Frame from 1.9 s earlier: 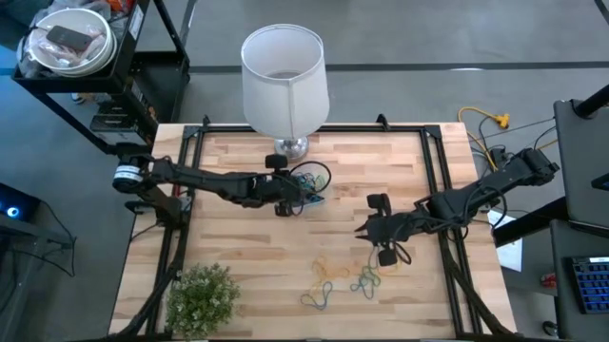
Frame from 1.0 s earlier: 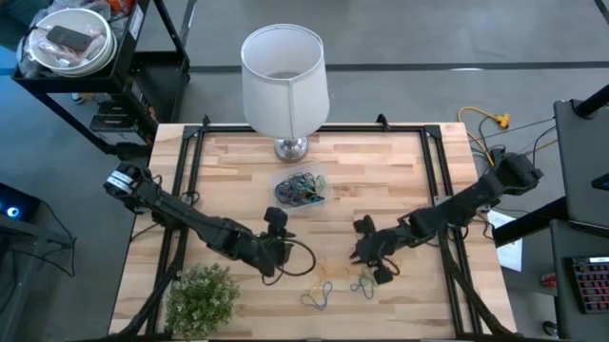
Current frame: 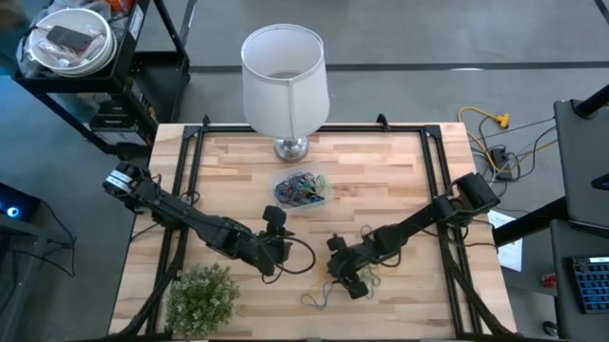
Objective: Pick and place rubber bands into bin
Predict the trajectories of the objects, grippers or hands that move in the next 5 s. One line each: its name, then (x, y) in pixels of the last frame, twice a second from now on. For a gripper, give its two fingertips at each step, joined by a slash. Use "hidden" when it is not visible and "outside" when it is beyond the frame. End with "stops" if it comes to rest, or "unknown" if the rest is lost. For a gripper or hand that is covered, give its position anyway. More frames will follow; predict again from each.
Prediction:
yellow rubber band: (330, 269) (330, 269) (330, 269) (330, 269) (329, 267) (324, 254) (318, 234) (314, 213) (310, 193) stops
robot's left gripper: (294, 234)/(292, 241) (294, 234)/(292, 241) (294, 234)/(292, 241) (294, 234)/(292, 241) (294, 234)/(292, 241) (293, 234)/(292, 241) (292, 234)/(291, 241) (292, 233)/(290, 241) (292, 233)/(290, 241) (292, 234)/(290, 242) (301, 262)/(297, 270)
robot's right gripper: (332, 282)/(329, 273) (334, 280)/(331, 273) (334, 278)/(333, 275) (332, 276)/(332, 276) (331, 270)/(331, 270) (321, 235)/(321, 235) (319, 197)/(319, 197) (316, 180)/(316, 180) (315, 177)/(315, 176) (316, 190)/(316, 185) (337, 228)/(336, 225)

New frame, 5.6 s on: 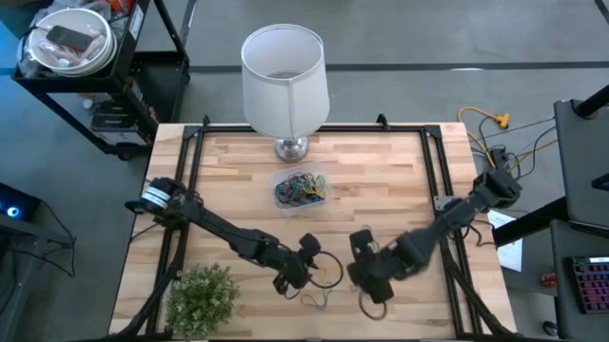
yellow rubber band: (318, 283) (318, 283) (318, 283) (318, 283) (318, 282) (317, 279) (315, 272) (313, 266) (312, 261) (310, 252) (306, 232)
robot's left gripper: (317, 269)/(312, 275) (322, 273)/(317, 279) (323, 274)/(318, 280) (325, 276)/(320, 282) (324, 269)/(319, 275) (321, 266)/(319, 269) (315, 257)/(315, 257) (313, 251)/(313, 251) (312, 250)/(312, 250) (313, 240)/(313, 240) (308, 219)/(308, 219)
robot's right gripper: (355, 270)/(354, 266) (367, 268)/(366, 264) stops

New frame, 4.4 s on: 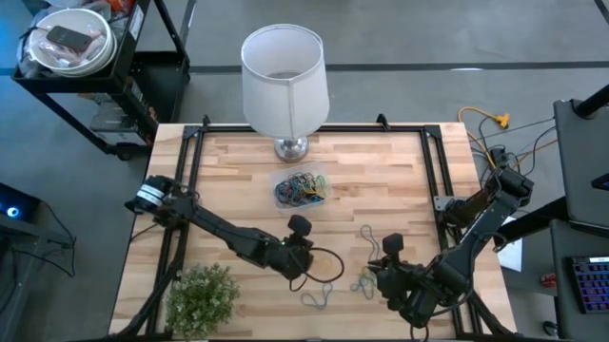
yellow rubber band: (310, 256) (307, 236) (303, 213) (299, 196) (298, 194) stops
robot's left gripper: (313, 242)/(313, 242) (310, 224)/(310, 224) (302, 202)/(302, 202) (297, 179)/(297, 179) (292, 176)/(292, 176) (293, 177)/(294, 182) (297, 194)/(298, 200) (286, 235)/(286, 243) (281, 240)/(280, 248) stops
robot's right gripper: (369, 265)/(369, 262) (369, 265)/(369, 262) (369, 266)/(369, 262) (369, 265)/(369, 262) (369, 265)/(369, 262) (368, 264)/(368, 261) (367, 265)/(366, 262) (368, 264)/(367, 261) (369, 282)/(369, 279) (367, 287)/(366, 284) (364, 283)/(363, 280)

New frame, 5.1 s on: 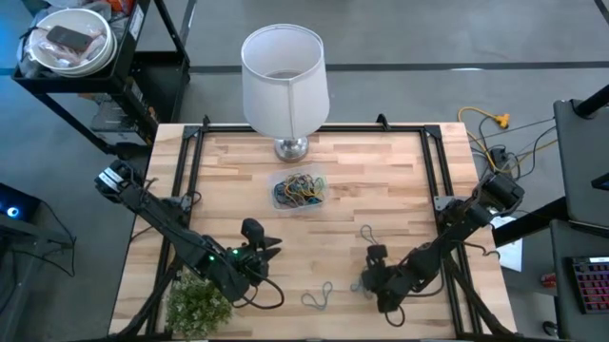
teal rubber band: (364, 286) (365, 286) (366, 285) (366, 283) (358, 274) (346, 263) (340, 260) stops
robot's right gripper: (364, 282)/(364, 279) (364, 277)/(364, 274) (364, 277)/(364, 274) (363, 274)/(363, 274) (360, 273)/(360, 273) (343, 256)/(343, 256) (342, 258)/(341, 252) (342, 256)/(341, 249) (340, 255)/(340, 248) (341, 254)/(340, 250) (341, 256)/(341, 256)

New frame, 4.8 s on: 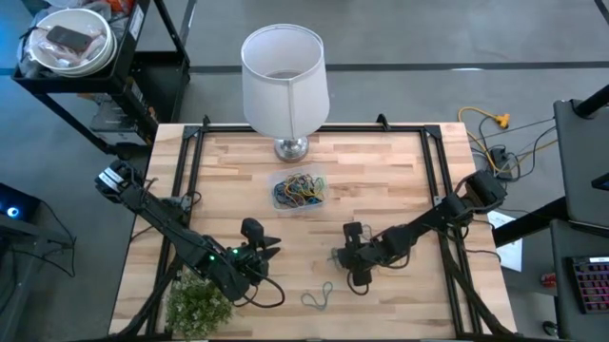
robot's right gripper: (341, 254)/(341, 254) (339, 259)/(339, 259) (340, 243)/(340, 243) (342, 248)/(342, 240) (341, 243)/(341, 233) (339, 242)/(339, 231) (338, 241)/(339, 232) (339, 237)/(339, 237) (337, 236)/(337, 236) (341, 249)/(340, 248) (339, 249)/(338, 243)

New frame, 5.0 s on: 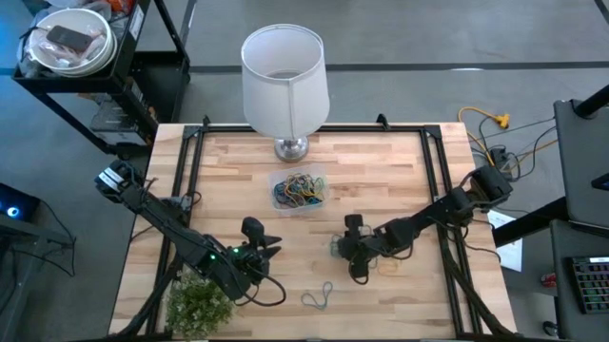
teal rubber band: (337, 247) (337, 247) (336, 246) (331, 244) (319, 222) (305, 192) (301, 188) (304, 192) stops
robot's left gripper: (281, 239)/(280, 246) (281, 239)/(280, 246) (281, 239)/(280, 246) (281, 239)/(280, 246) (281, 239)/(280, 246) (281, 239)/(280, 246) (281, 238)/(280, 246) (281, 238)/(280, 245) (281, 247)/(280, 254) (291, 267)/(287, 274) (309, 266)/(305, 273)
robot's right gripper: (339, 250)/(338, 243) (338, 248)/(337, 243) (337, 244)/(337, 244) (329, 242)/(329, 242) (318, 214)/(318, 214) (305, 178)/(305, 178) (301, 177)/(301, 177) (299, 185)/(299, 181) (317, 213)/(315, 204) (346, 263)/(343, 256) (359, 269)/(358, 264)

